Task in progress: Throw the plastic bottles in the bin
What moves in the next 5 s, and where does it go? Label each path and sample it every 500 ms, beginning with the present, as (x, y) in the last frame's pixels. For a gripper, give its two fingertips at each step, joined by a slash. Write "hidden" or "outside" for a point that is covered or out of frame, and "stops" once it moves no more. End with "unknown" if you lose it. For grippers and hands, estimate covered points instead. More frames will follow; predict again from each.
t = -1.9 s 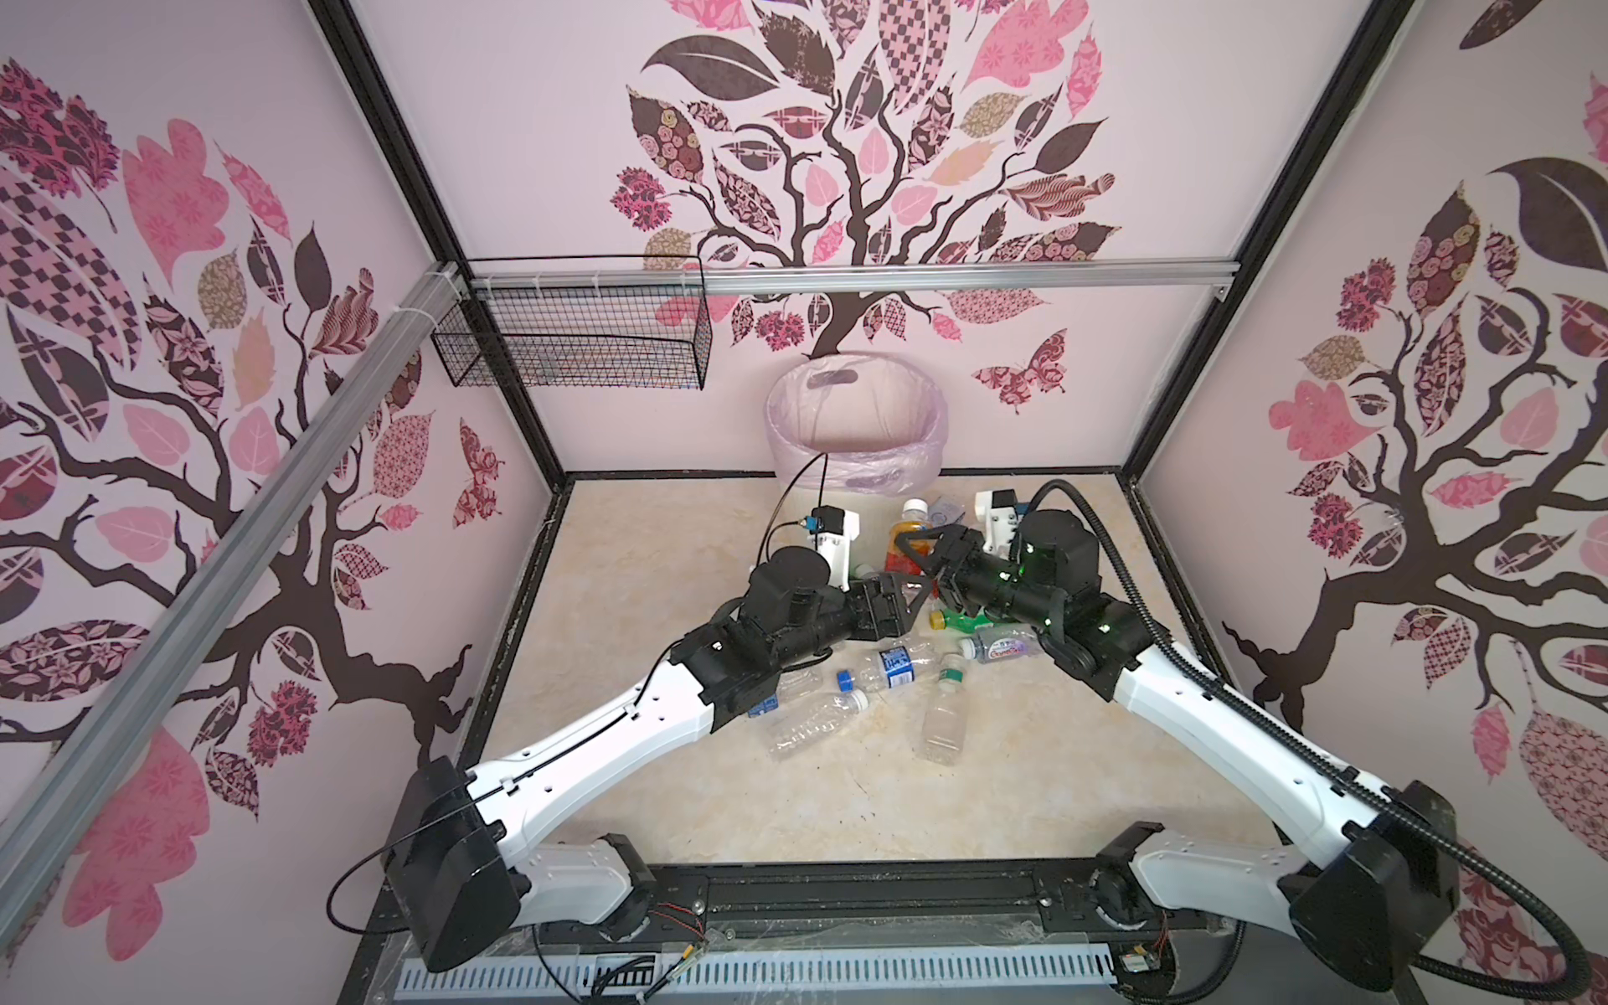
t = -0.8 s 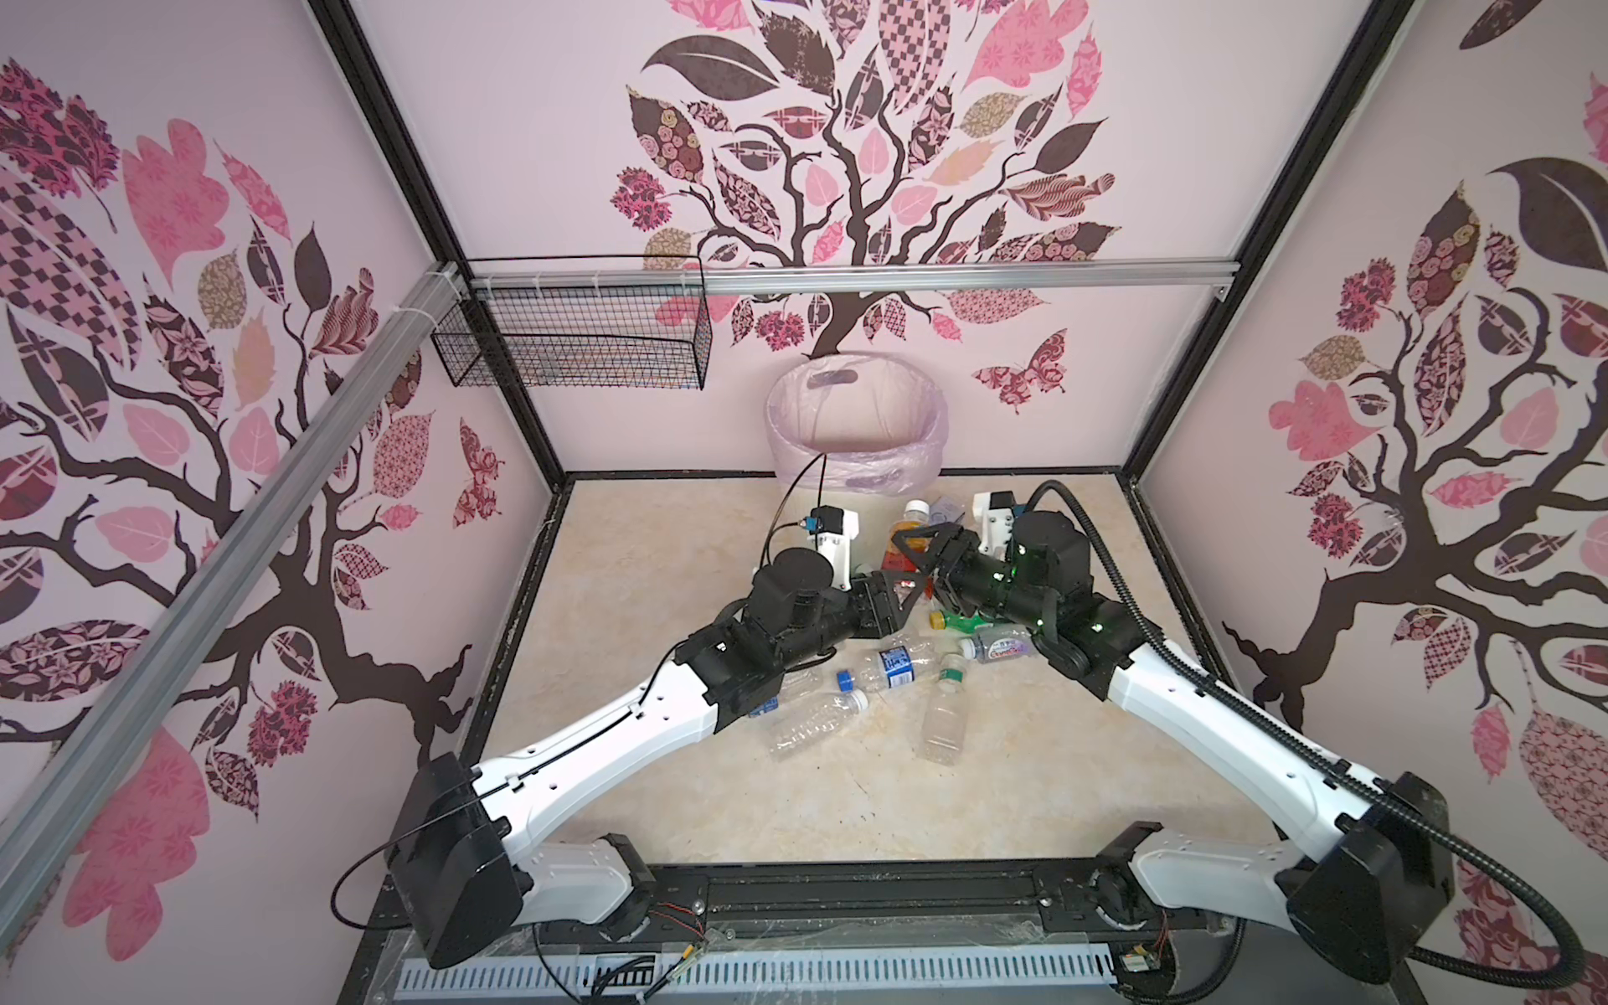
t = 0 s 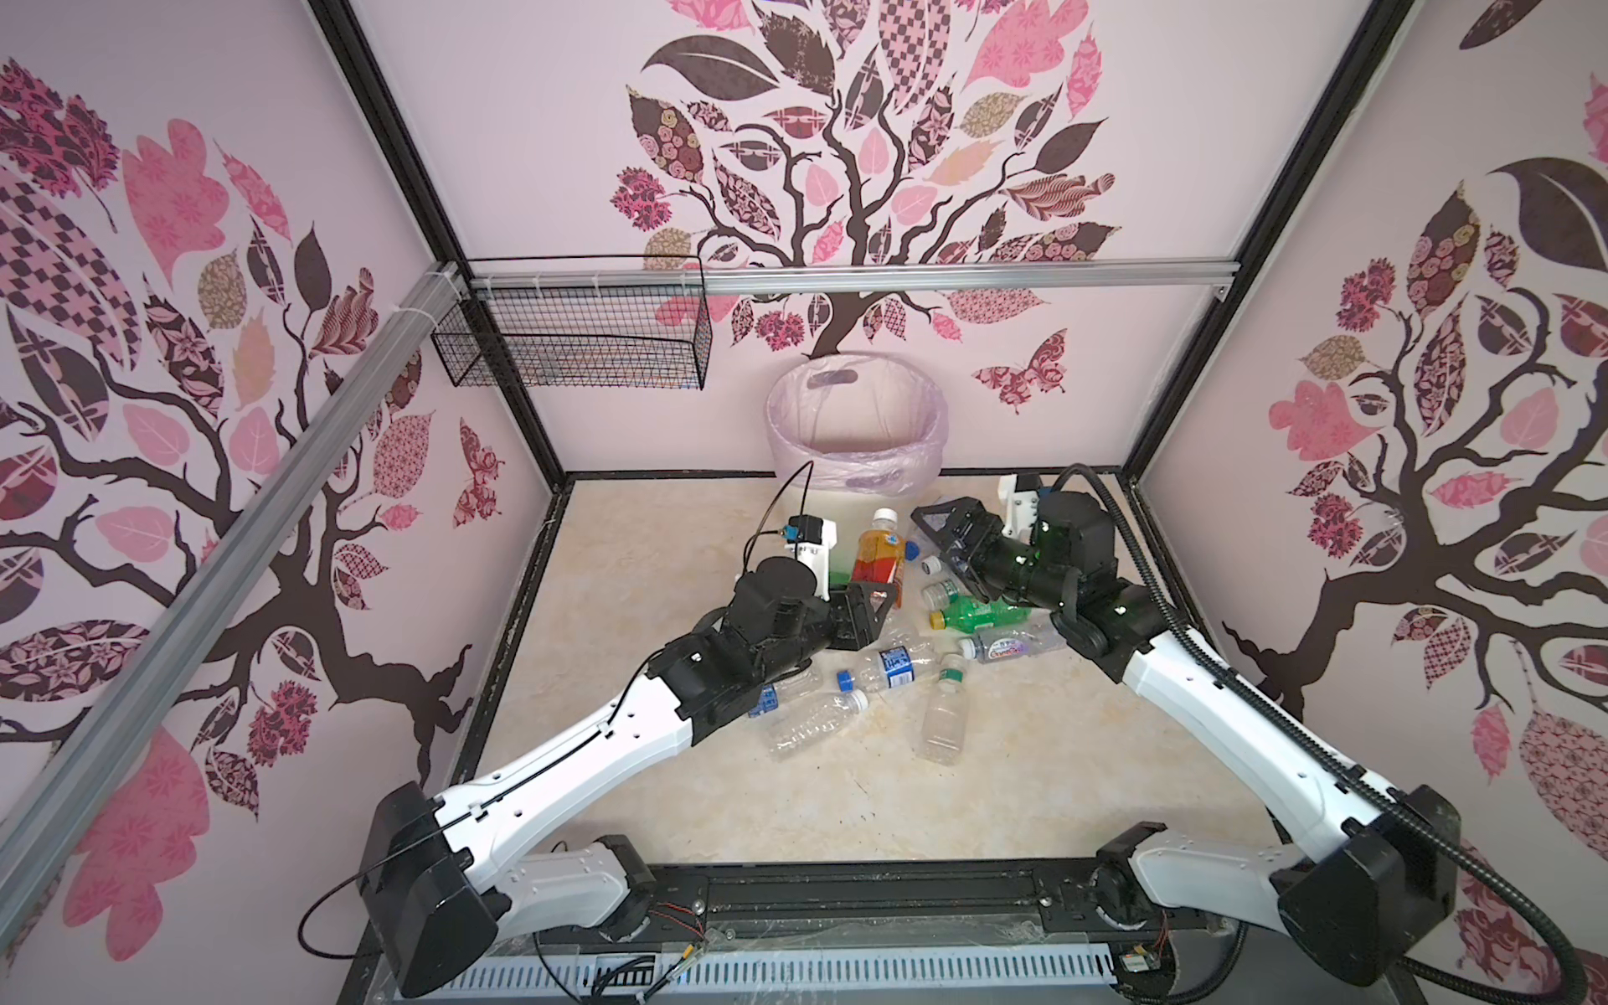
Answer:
orange drink bottle: (874, 570) (827, 427) hidden hidden hidden hidden hidden hidden hidden hidden hidden
robot's left gripper: (860, 591)/(892, 591) (811, 450)/(851, 451) (832, 330)/(877, 333) (803, 374)/(876, 378) (779, 412)/(853, 423) (729, 546)/(799, 553) (717, 664)/(781, 673) (726, 674)/(784, 686) (733, 684)/(781, 694) stops
robot's right gripper: (913, 514)/(940, 552) (922, 488)/(961, 512) (932, 490)/(982, 505) (932, 499)/(982, 514) (940, 522)/(994, 536) (926, 554)/(983, 556) (896, 634)/(953, 624) (874, 658)/(928, 647) (873, 668)/(927, 659) stops

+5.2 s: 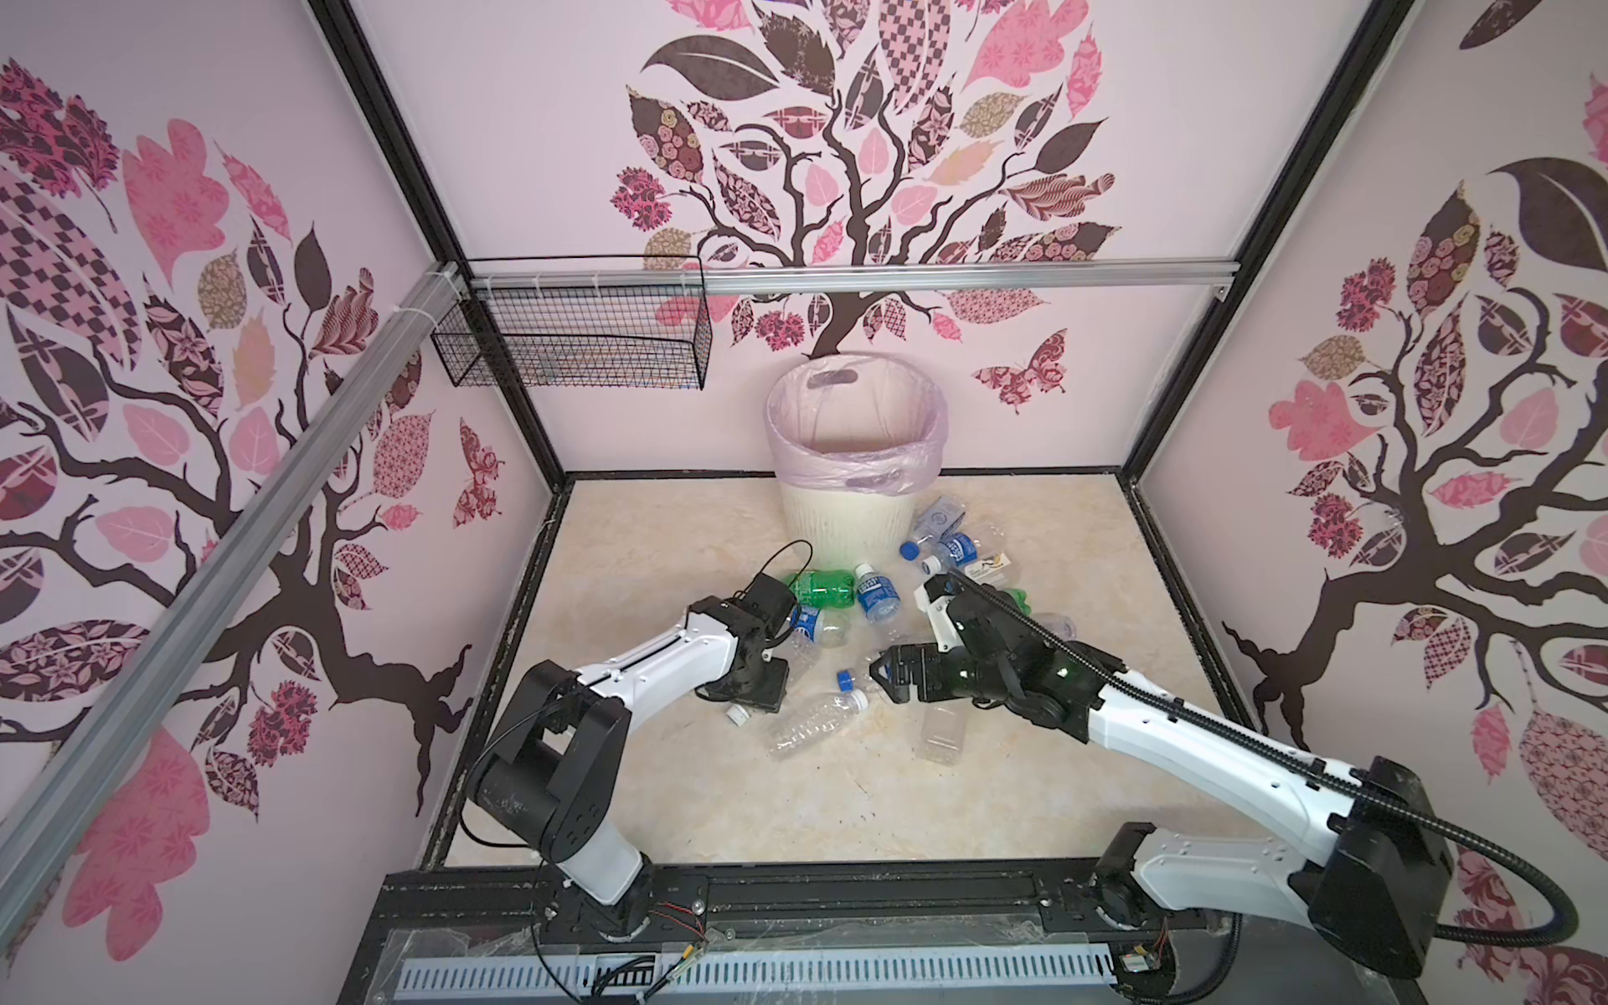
blue-label bottle with white cap: (769, 676) (781, 648) (798, 632) (813, 620) (826, 603) (871, 502) (945, 349) hidden hidden hidden hidden
robot's left gripper: (739, 693)/(774, 701) (749, 671)/(783, 678) (771, 628)/(805, 632) (791, 625)/(822, 632) (793, 627)/(829, 634) (763, 577)/(828, 594) (784, 482)/(853, 506) (777, 462)/(850, 490) (752, 501)/(825, 528) (736, 539)/(808, 556) (734, 614)/(801, 625)
robot's right gripper: (870, 671)/(923, 666) (867, 658)/(918, 659) (840, 578)/(882, 588) (815, 568)/(849, 578) (818, 567)/(844, 573) (868, 469)/(899, 473) (939, 283)/(982, 285) (882, 302)/(937, 307) (867, 345)/(931, 350) (884, 400)/(947, 404) (884, 533)/(945, 526)

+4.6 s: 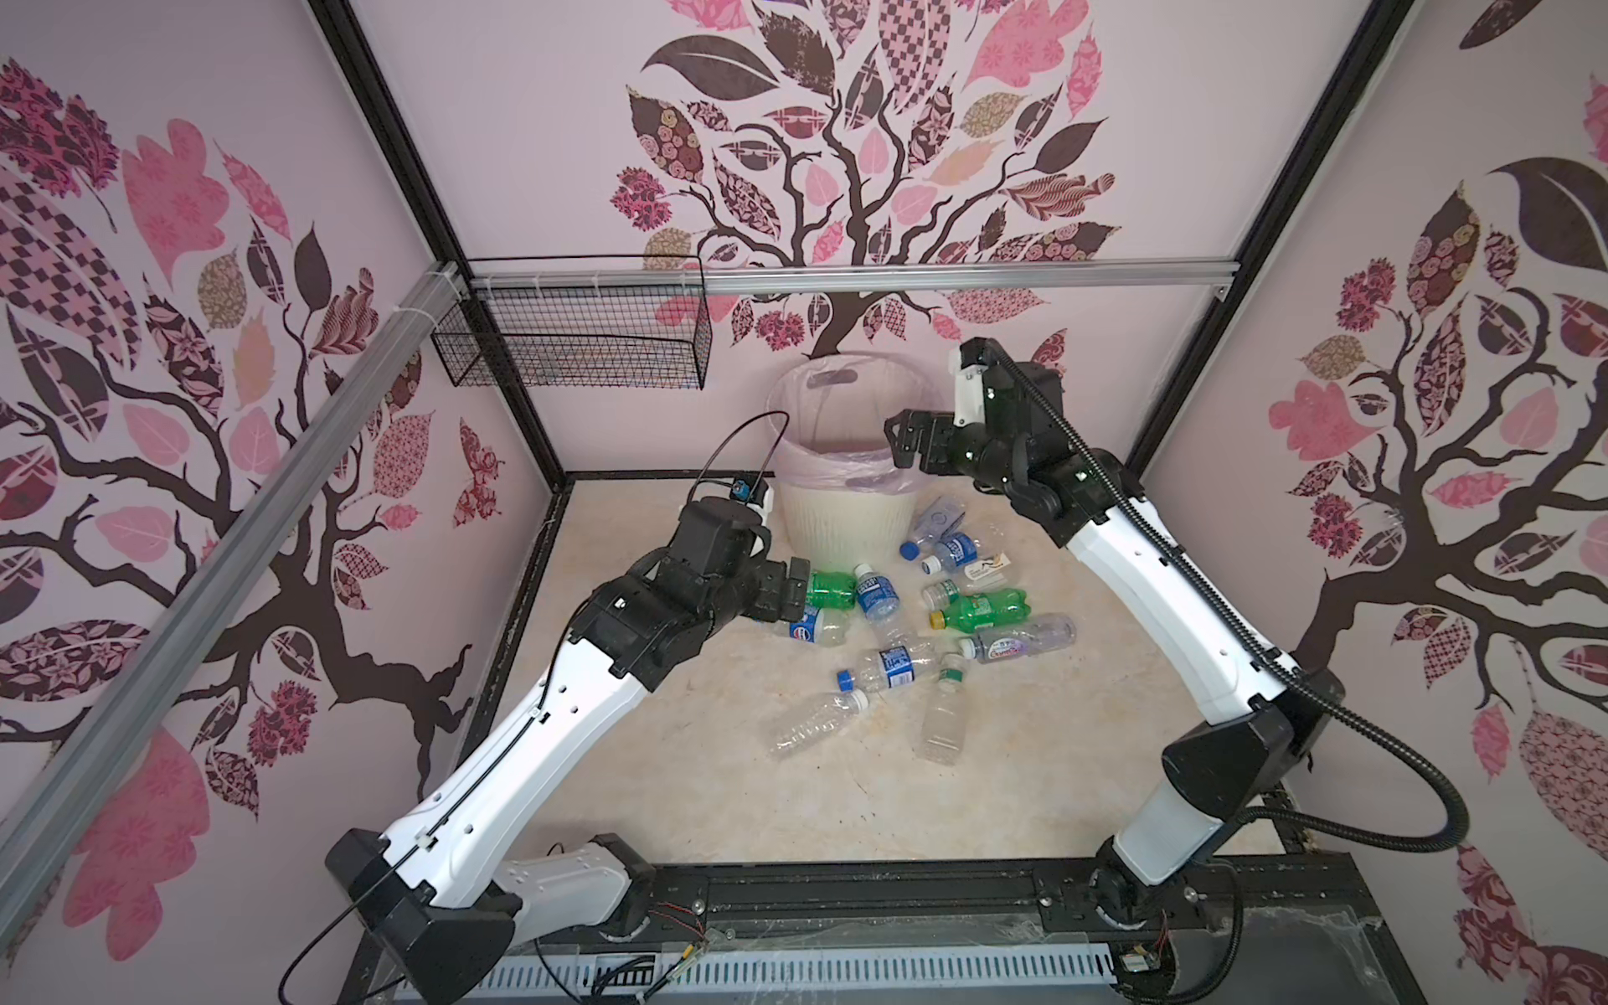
robot's left gripper: (736, 557)/(807, 572) (736, 631)/(802, 643) (748, 714)/(809, 727) (757, 733)/(818, 744) (762, 740)/(821, 753) (773, 741)/(821, 752) (772, 731)/(830, 749) (784, 733)/(825, 748) (790, 736)/(819, 747) stops
robot's right gripper: (887, 425)/(949, 428) (885, 567)/(945, 558) (898, 656)/(955, 649) (901, 673)/(956, 669) (890, 686)/(940, 680) (888, 689)/(938, 685) (889, 690)/(940, 687) (896, 691)/(946, 688) (897, 692)/(948, 691) (893, 683)/(944, 683) (887, 675)/(938, 676)

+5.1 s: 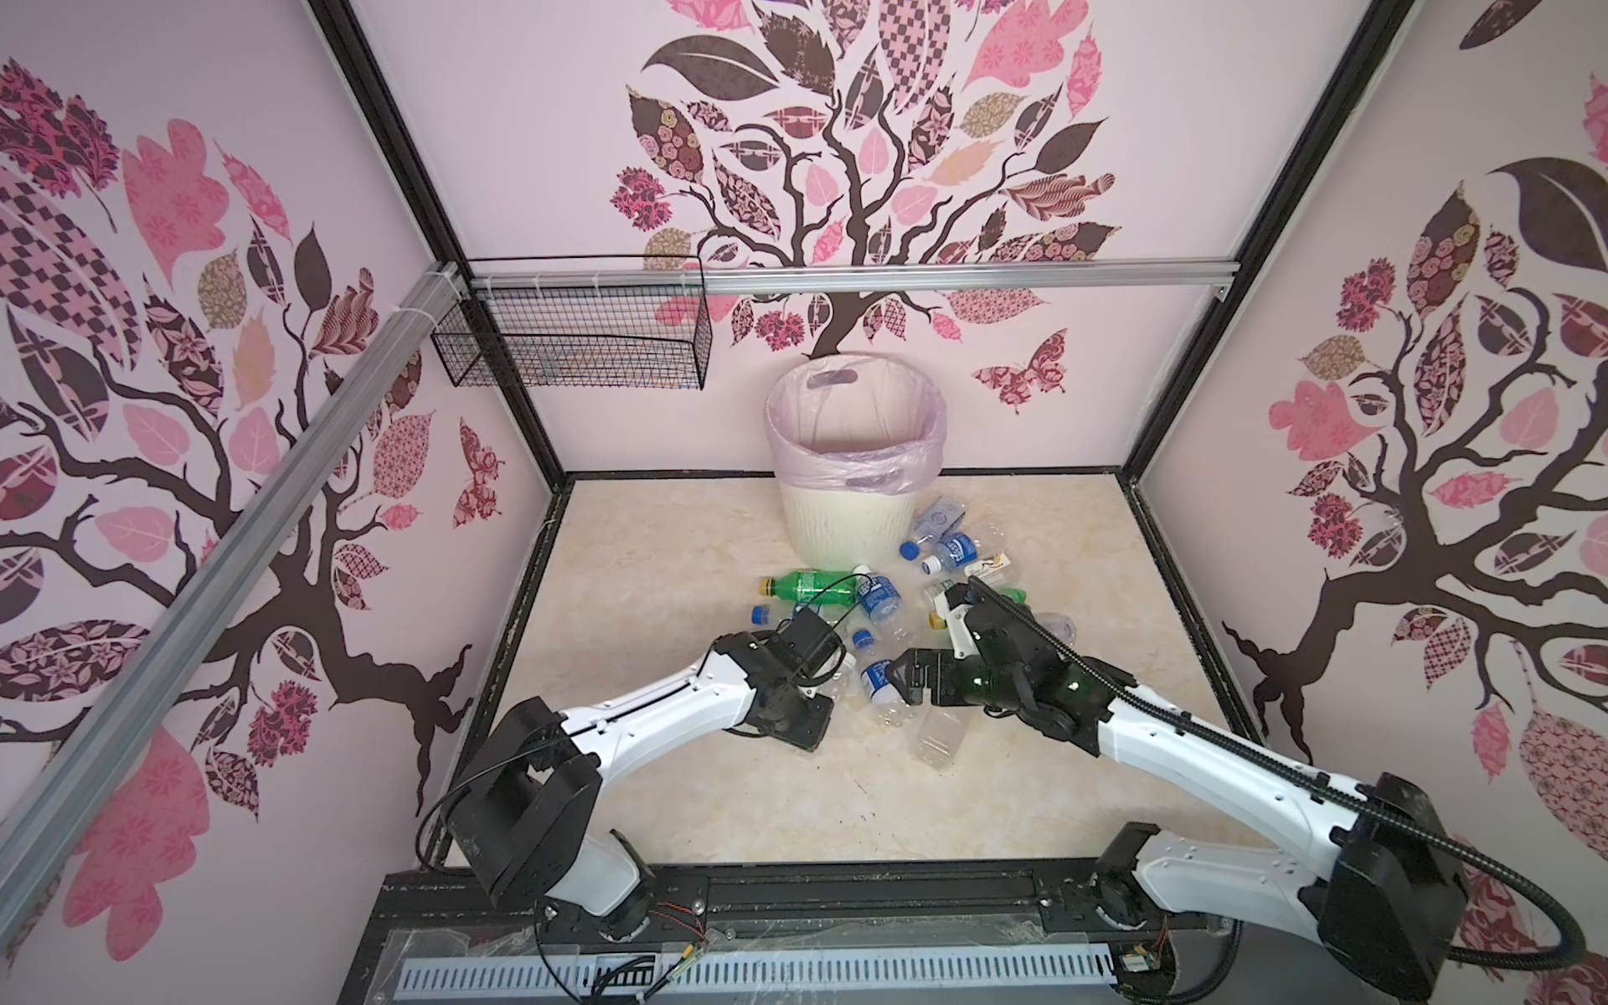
clear ribbed bottle with white cap: (814, 691) (822, 668) (832, 644) (844, 639) (855, 654) (860, 657) (873, 651) (874, 606) (947, 437) (993, 321) (949, 575)
robot's left gripper: (797, 728)/(820, 737) (802, 707)/(823, 713) (818, 685)/(837, 691) (838, 680)/(856, 687) (844, 680)/(863, 687) (841, 678)/(869, 688) (816, 667)/(870, 685) (803, 643)/(861, 663) (798, 548)/(863, 577) (794, 496)/(863, 530) (786, 533)/(852, 563)
robot's right gripper: (885, 673)/(937, 673) (881, 667)/(932, 667) (873, 647)/(924, 648) (855, 632)/(902, 636) (843, 619)/(878, 625) (849, 616)/(869, 620) (869, 606)/(887, 610) (874, 559)/(892, 560) (895, 424)/(917, 424) (1005, 229)/(1038, 236) (867, 388)/(910, 394)

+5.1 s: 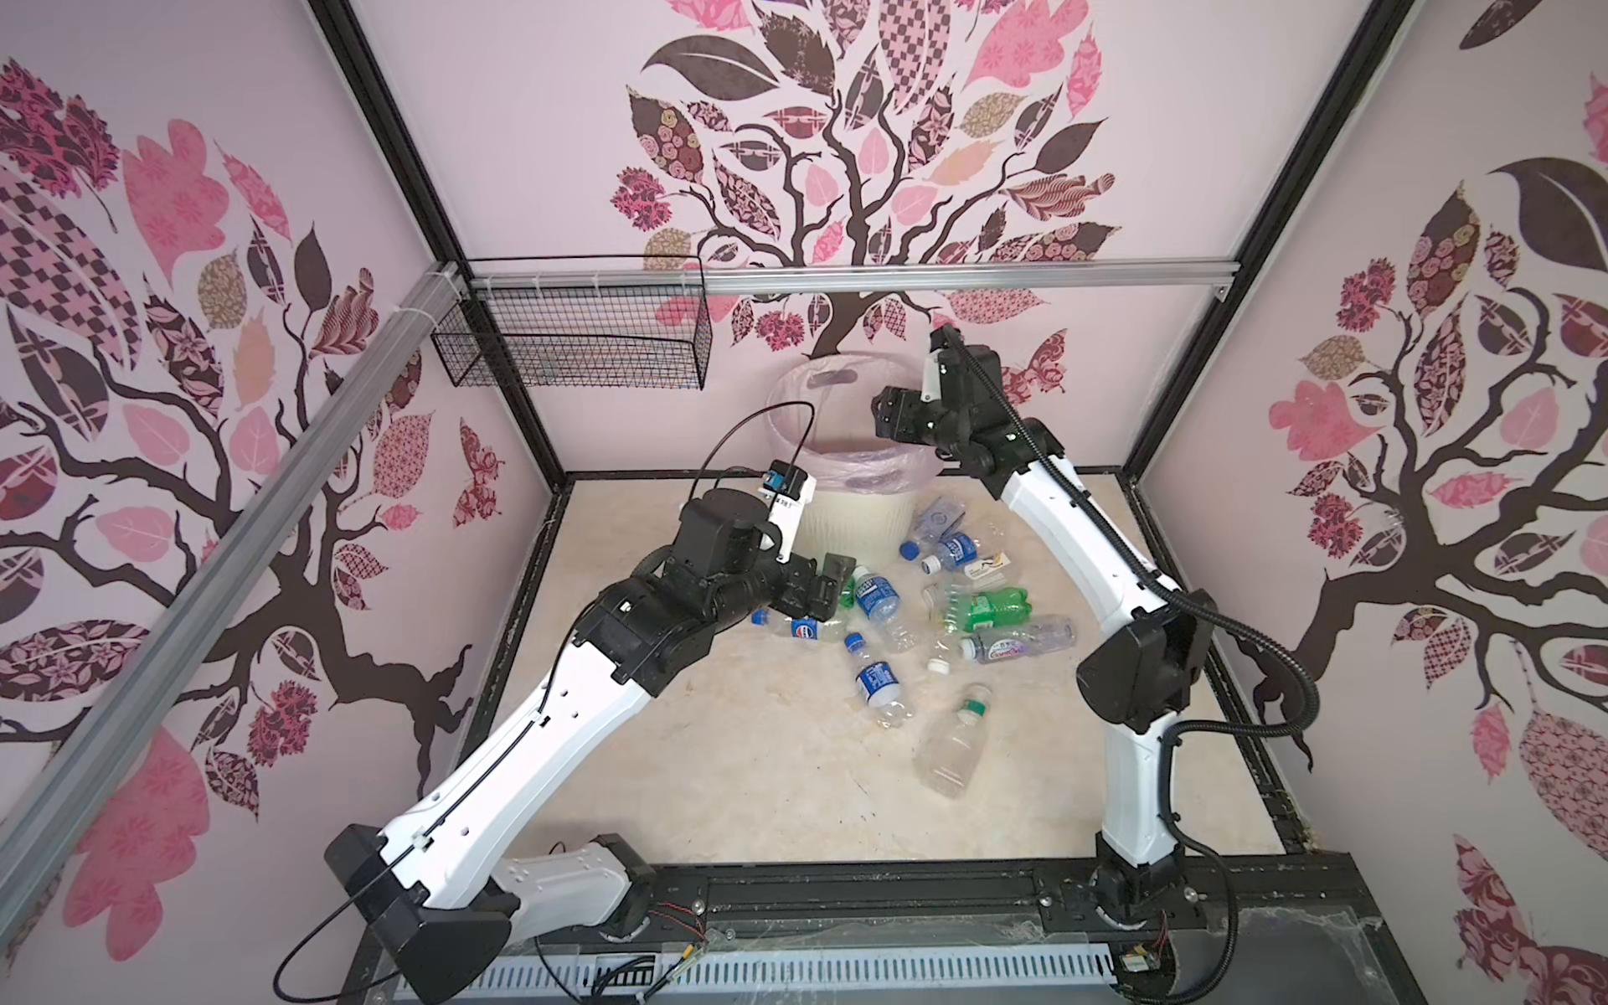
clear ribbed bottle with white cap: (945, 628) (942, 660) (948, 670) stops
clear bottle with green neck band: (955, 744) (977, 781) (977, 781) (977, 781) (977, 781) (977, 781) (978, 775) (968, 743) (957, 711) (948, 603) (928, 542)
pale purple bottle: (1020, 638) (1037, 659) (1040, 667) (1035, 666) (1035, 666) (1035, 666) (1035, 666) hidden hidden (1035, 666) (1035, 666)
robot's left gripper: (787, 537)/(853, 564) (793, 566)/(857, 587) (792, 591)/(854, 610) (795, 630)/(854, 644) (809, 645)/(865, 659) (814, 648)/(870, 662) (812, 650)/(870, 664) (807, 651)/(865, 665) (783, 637)/(845, 649) (768, 610)/(832, 619) (822, 593)/(881, 598)
robot's right gripper: (873, 402)/(918, 407) (894, 422)/(952, 427) (932, 487)/(993, 496) (988, 618)/(1053, 638) (981, 703)/(1042, 725) (968, 723)/(1018, 747) (967, 725)/(1000, 742) (968, 726)/(992, 739) (945, 657)/(968, 668) (935, 537)/(960, 545) (915, 471)/(940, 478)

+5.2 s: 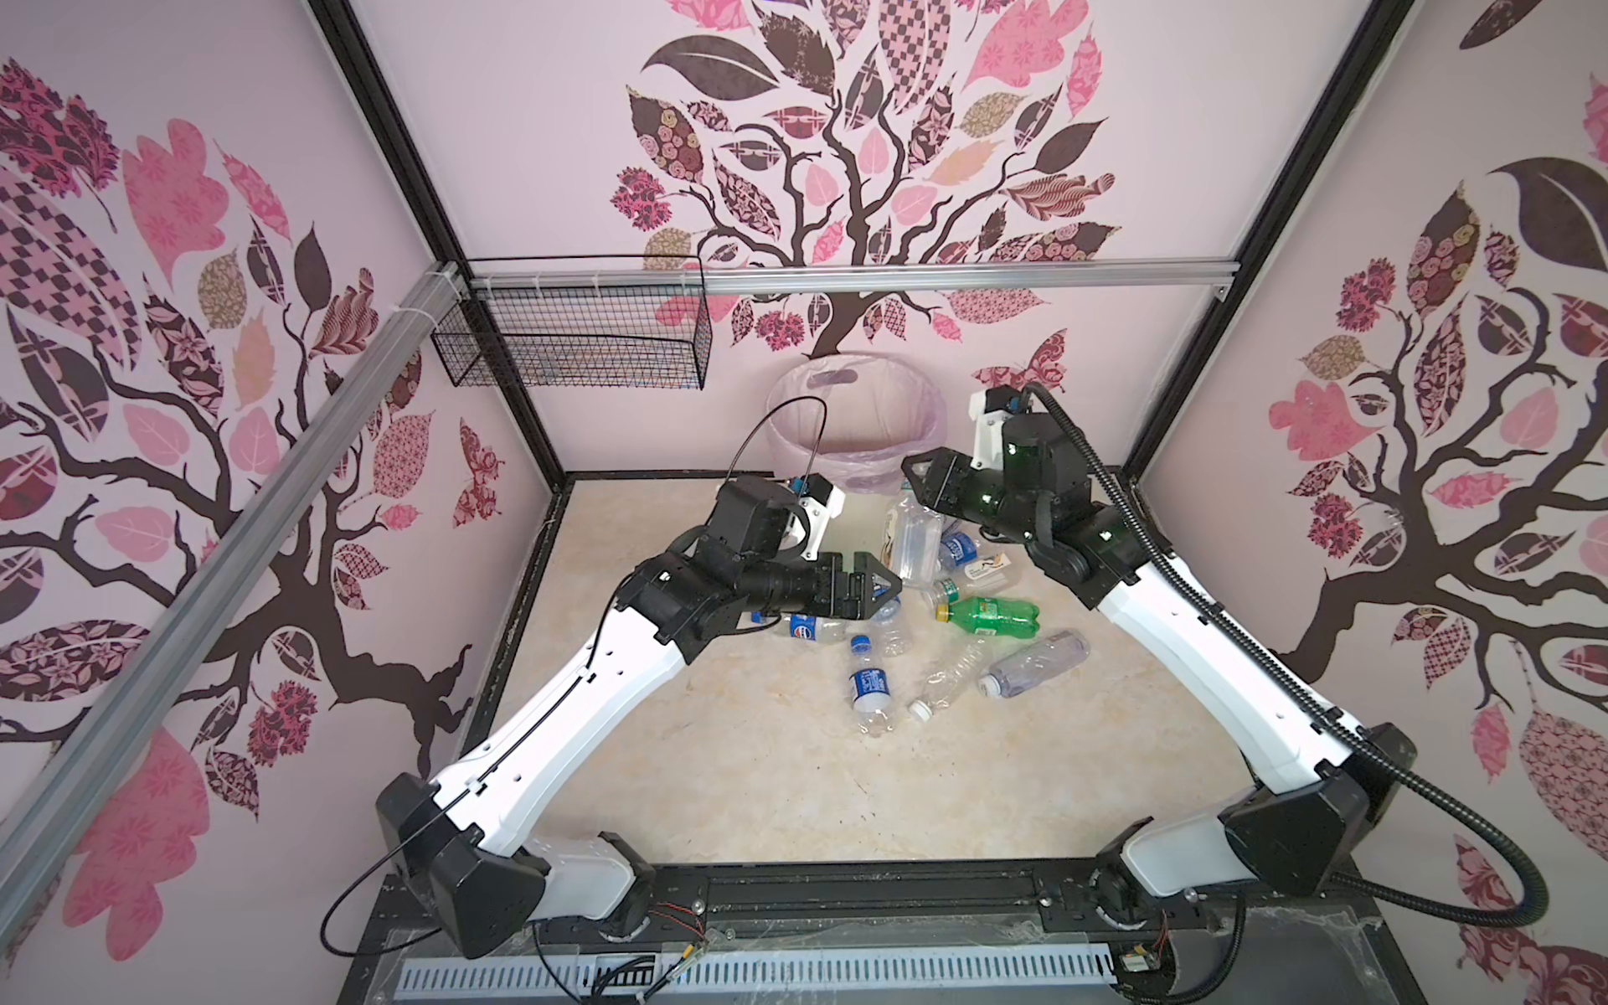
clear bottle with green neck band: (917, 530) (897, 525) (876, 519) (856, 514) (789, 444) (785, 315) (842, 337) hidden hidden hidden hidden
robot's left gripper: (843, 583)/(899, 586) (872, 563)/(915, 563) (880, 554)/(907, 554) (848, 550)/(877, 550) (770, 475)/(804, 474) (758, 327)/(798, 331) (800, 380)/(863, 382) (763, 361)/(836, 367) (727, 469)/(797, 470) (707, 538)/(773, 525) (746, 619)/(789, 577)
robot's right gripper: (903, 464)/(925, 471) (886, 462)/(906, 469) (882, 457)/(903, 465) (878, 452)/(924, 465) (899, 424)/(953, 431) (918, 434)/(976, 437) (928, 449)/(984, 455) (931, 459)/(984, 466) (925, 521)/(981, 525) (909, 585)/(967, 578) (898, 612)/(956, 600)

